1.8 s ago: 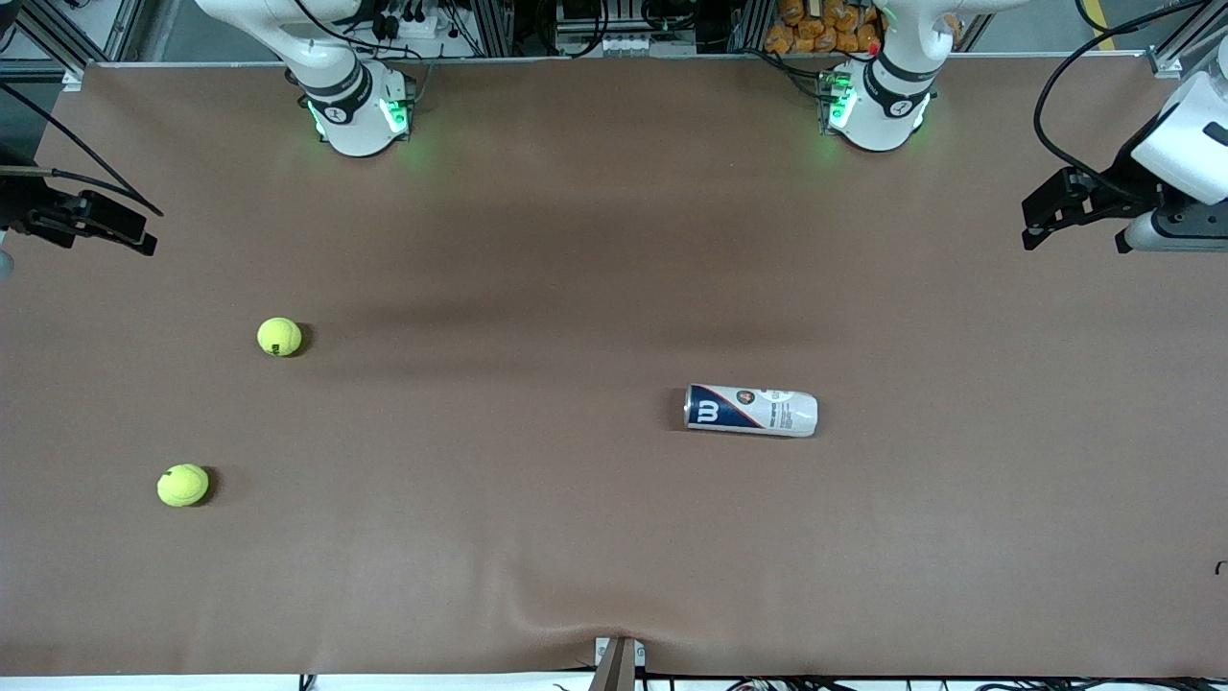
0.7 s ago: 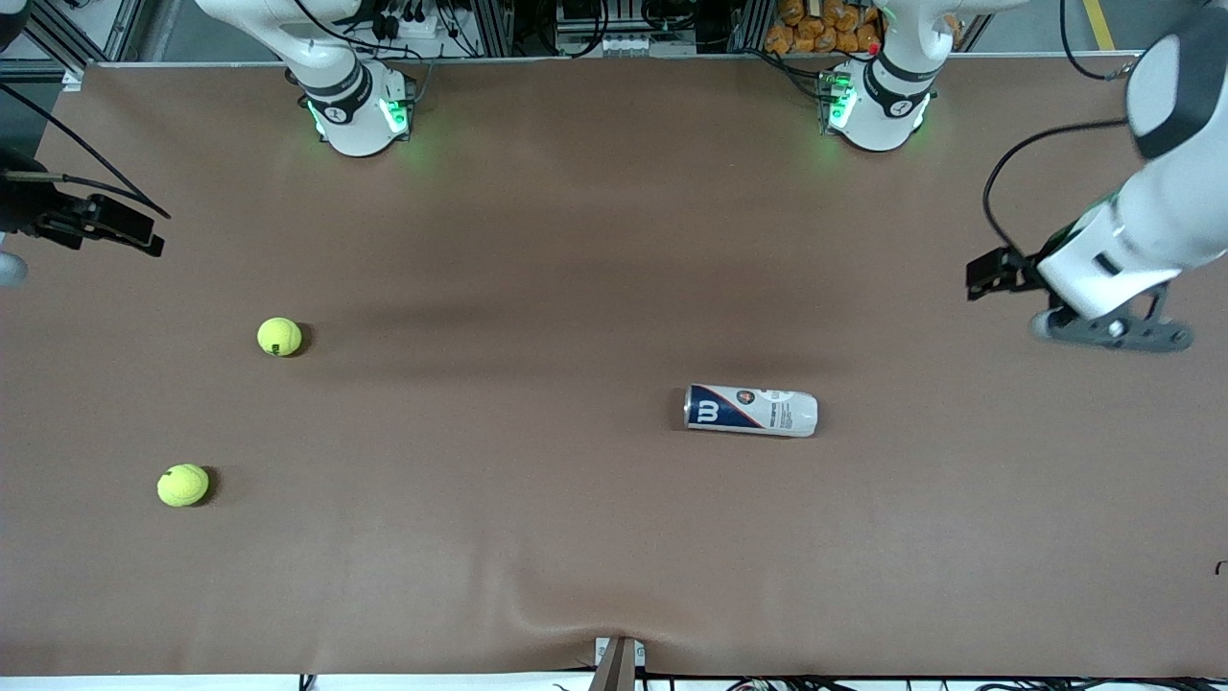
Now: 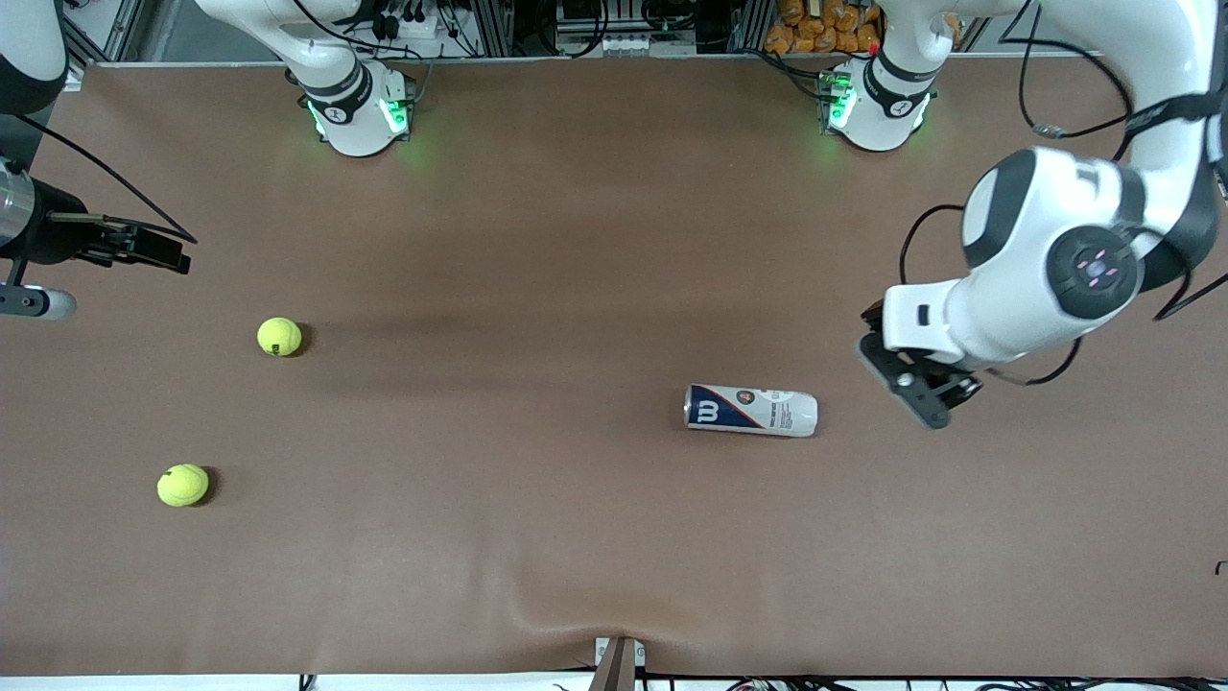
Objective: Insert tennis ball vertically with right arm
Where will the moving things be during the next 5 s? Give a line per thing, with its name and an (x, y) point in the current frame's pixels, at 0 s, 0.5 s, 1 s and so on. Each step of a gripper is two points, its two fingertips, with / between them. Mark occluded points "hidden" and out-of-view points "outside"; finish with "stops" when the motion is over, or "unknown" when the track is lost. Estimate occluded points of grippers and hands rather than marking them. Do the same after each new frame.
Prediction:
yellow tennis ball: (280, 336) (280, 336) (280, 336) (280, 336) (280, 336) (280, 336) (280, 336) (280, 336) (277, 337) (264, 346) (247, 359)
white and blue tennis ball can: (750, 411) (750, 411) (750, 411) (750, 411) (750, 411) (750, 412) (750, 415) (724, 419) (673, 423) (638, 415) (611, 401)
robot's left gripper: (868, 340)/(913, 391) (817, 357)/(831, 417) (783, 371)/(784, 427) (759, 391)/(757, 444) (755, 387)/(749, 437) (757, 388)/(748, 437) (757, 399)/(750, 433) (735, 405)/(734, 438) (672, 404)/(675, 441) (657, 410)/(661, 451) (629, 398)/(631, 440)
robot's right gripper: (115, 259)/(185, 265) (127, 256)/(194, 263) (121, 268)/(182, 276) (191, 299)/(243, 307) (233, 318)/(280, 326) (240, 321)/(286, 329) (255, 324)/(299, 331) (260, 327)/(304, 334) (267, 331)/(300, 337) (250, 344)/(281, 350) (193, 348)/(229, 354)

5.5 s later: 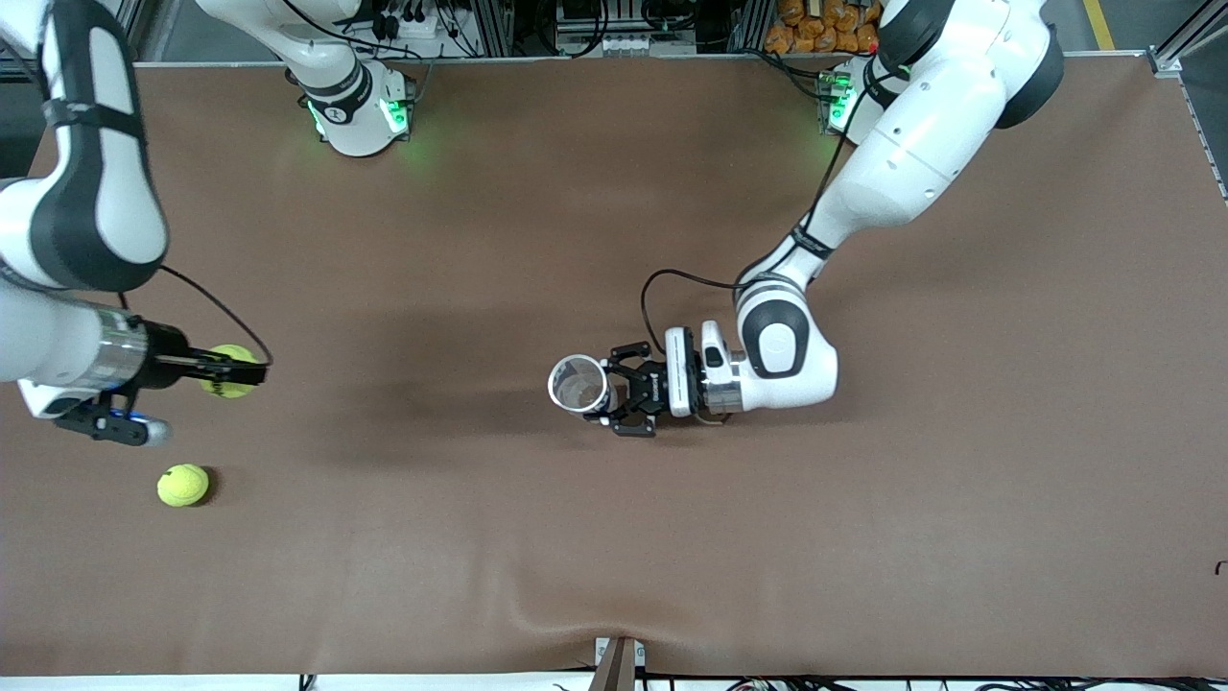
yellow tennis ball: (230, 370) (327, 362) (424, 354) (508, 347) (530, 346) (536, 355) (547, 374) hidden hidden hidden hidden
white and blue tennis ball can: (585, 388) (570, 377) (555, 367) (543, 359) stops
robot's left gripper: (581, 375)/(582, 415) (534, 341)/(535, 379) (543, 348)/(544, 386) stops
robot's right gripper: (229, 366)/(266, 374) (375, 342)/(415, 352) (453, 332)/(492, 347) (496, 334)/(533, 351) (516, 331)/(553, 347) (503, 330)/(556, 353) (425, 350)/(478, 380) (246, 399)/(301, 424) (146, 469)/(204, 478) (118, 505)/(178, 497) (147, 500)/(203, 494)

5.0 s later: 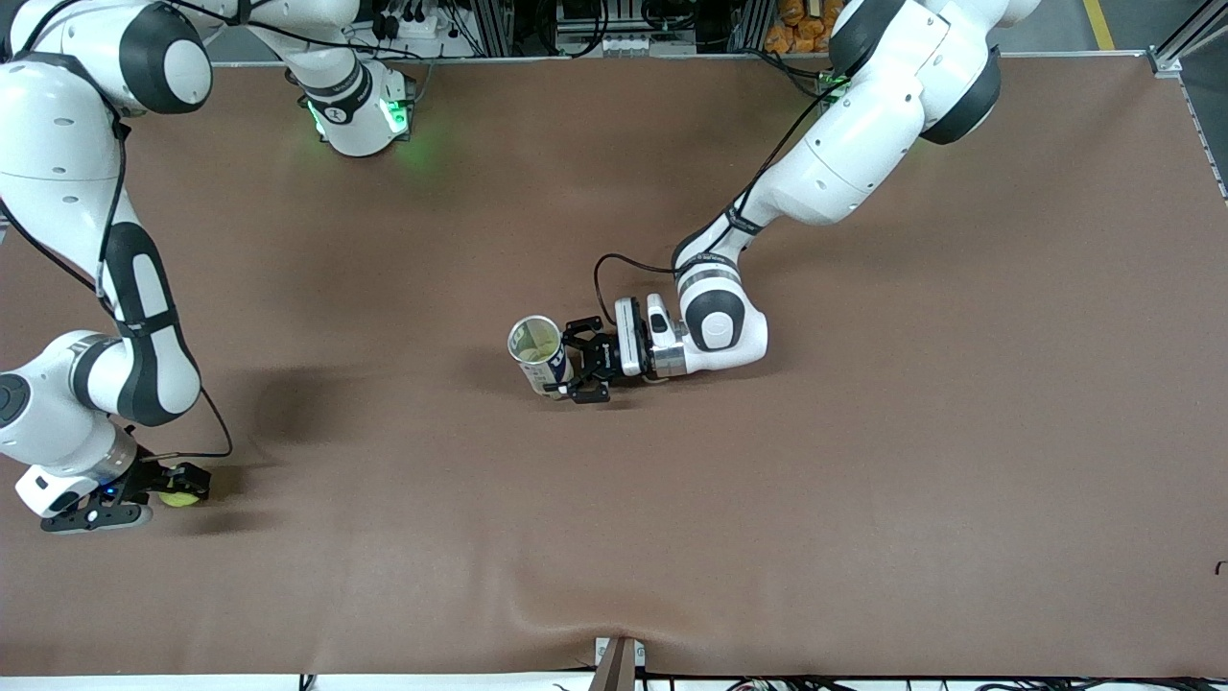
yellow tennis ball: (182, 486) (180, 486) (212, 470) (303, 429) (393, 388) (450, 370) (506, 353) (539, 346) (541, 350) stops
robot's left gripper: (540, 348)/(543, 387) (540, 348)/(543, 387) (540, 348)/(543, 387) (540, 349)/(543, 387) (540, 349)/(543, 388) (540, 349)/(543, 388) (540, 349)/(543, 387) (541, 348)/(543, 388) (546, 346)/(549, 393) (561, 354)/(567, 403) (591, 357)/(596, 407)
robot's right gripper: (145, 501)/(201, 494) (151, 498)/(204, 492) (168, 498)/(205, 494) (190, 477)/(227, 478) (377, 395)/(417, 403) (482, 334)/(521, 345) (515, 326)/(553, 337) (510, 327)/(565, 343) (479, 347)/(535, 363) (350, 364)/(410, 373) (217, 335)/(278, 337)

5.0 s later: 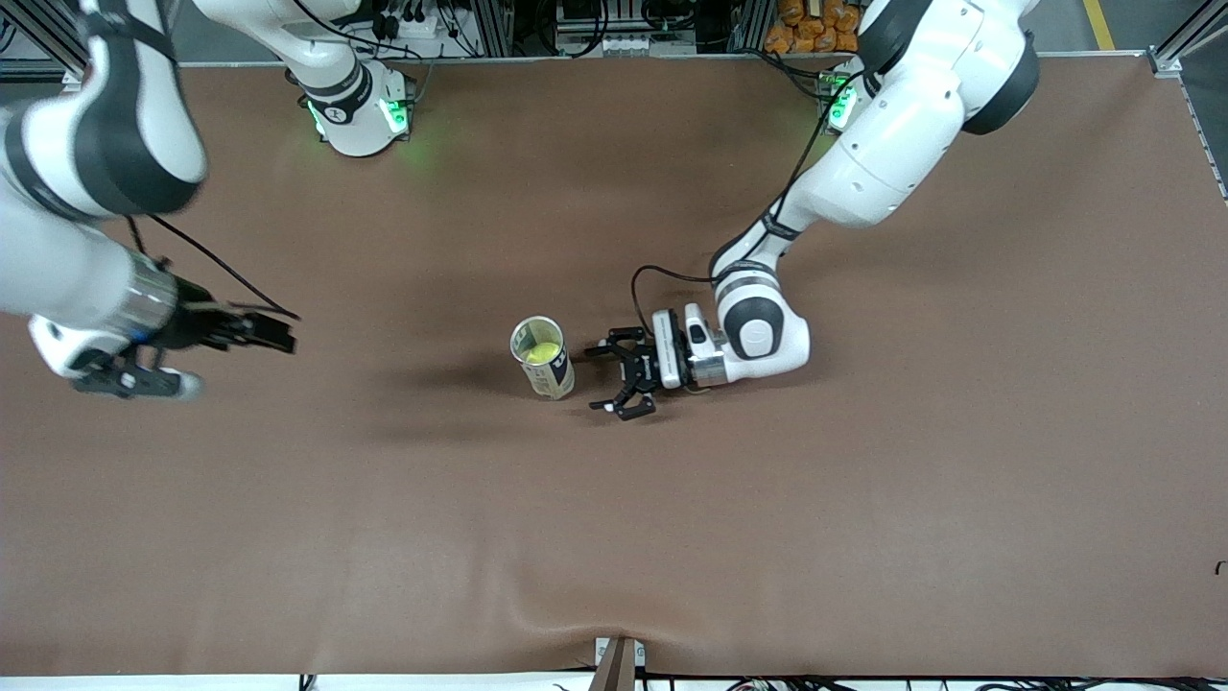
robot's left gripper: (587, 357)/(592, 406) (625, 355)/(628, 406) (695, 356)/(694, 407) (770, 357)/(768, 409) (830, 348)/(834, 402) (870, 340)/(893, 389) (895, 345)/(939, 381) (901, 356)/(951, 384) (922, 345)/(981, 366) (1031, 336)/(1103, 343) (1093, 293)/(1170, 286)
robot's right gripper: (226, 341)/(286, 343) (141, 261)/(213, 260) (101, 236)/(177, 233) (78, 237)/(153, 234) (75, 238)/(151, 235) stops

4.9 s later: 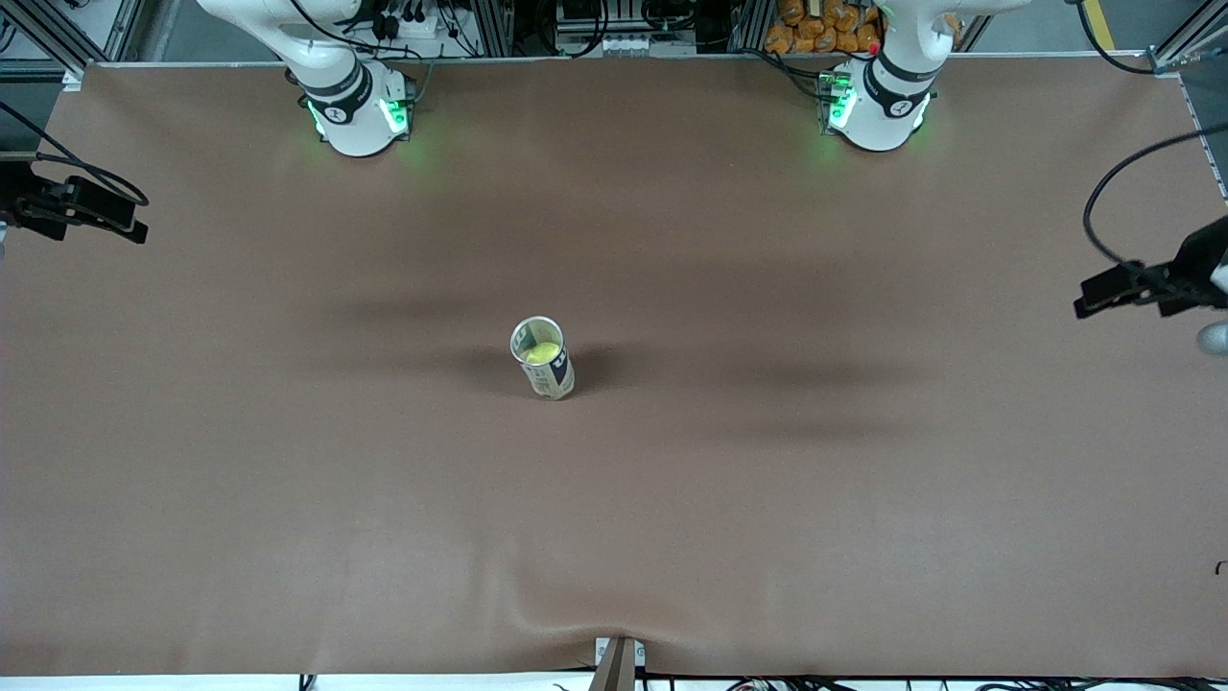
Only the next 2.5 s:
robot's left gripper: (1082, 310)/(1159, 307) (1102, 239)/(1179, 229) (1096, 235)/(1172, 225) stops

